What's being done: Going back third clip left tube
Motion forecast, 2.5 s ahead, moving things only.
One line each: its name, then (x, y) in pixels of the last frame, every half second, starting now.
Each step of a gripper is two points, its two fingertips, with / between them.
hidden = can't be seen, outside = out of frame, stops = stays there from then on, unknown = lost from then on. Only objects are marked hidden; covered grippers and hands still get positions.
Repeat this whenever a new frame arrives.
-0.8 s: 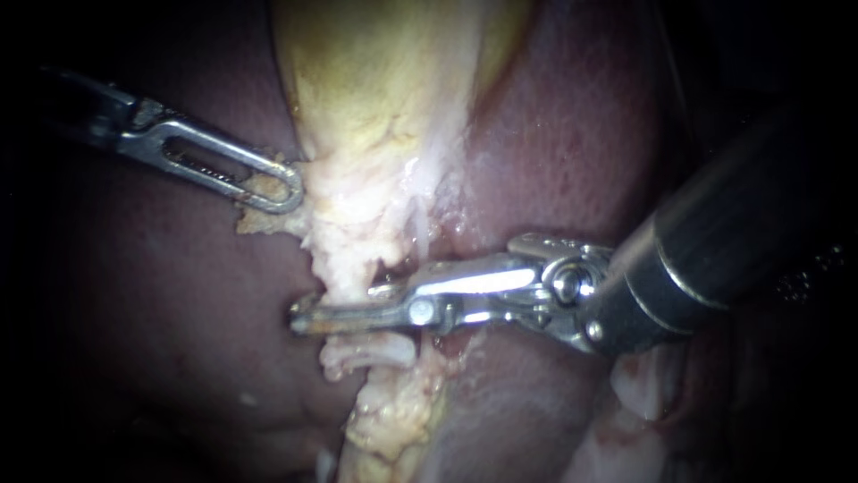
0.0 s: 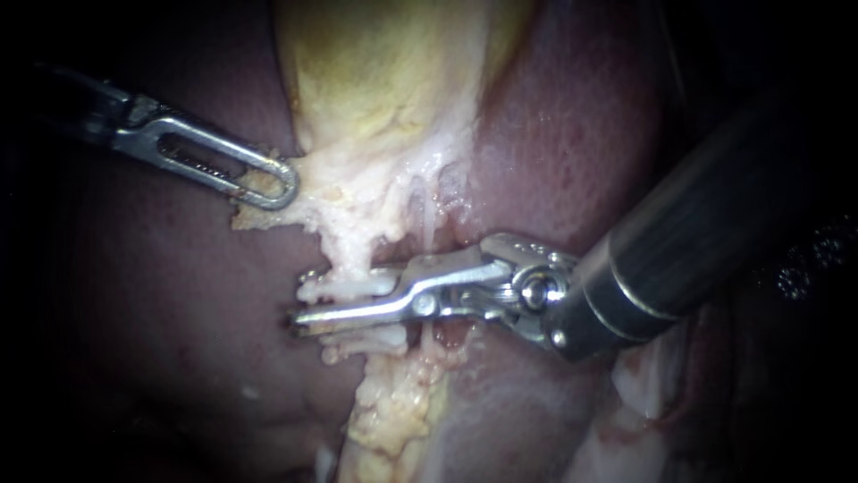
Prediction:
white surgical clip: (347, 286) (359, 268) (359, 265) (359, 268) (362, 270) (367, 270)
right gripper: (299, 279)/(291, 323) (324, 256)/(317, 309) (373, 247)/(358, 304) (436, 241)/(430, 311) (491, 238)/(495, 318) (501, 239)/(508, 321)

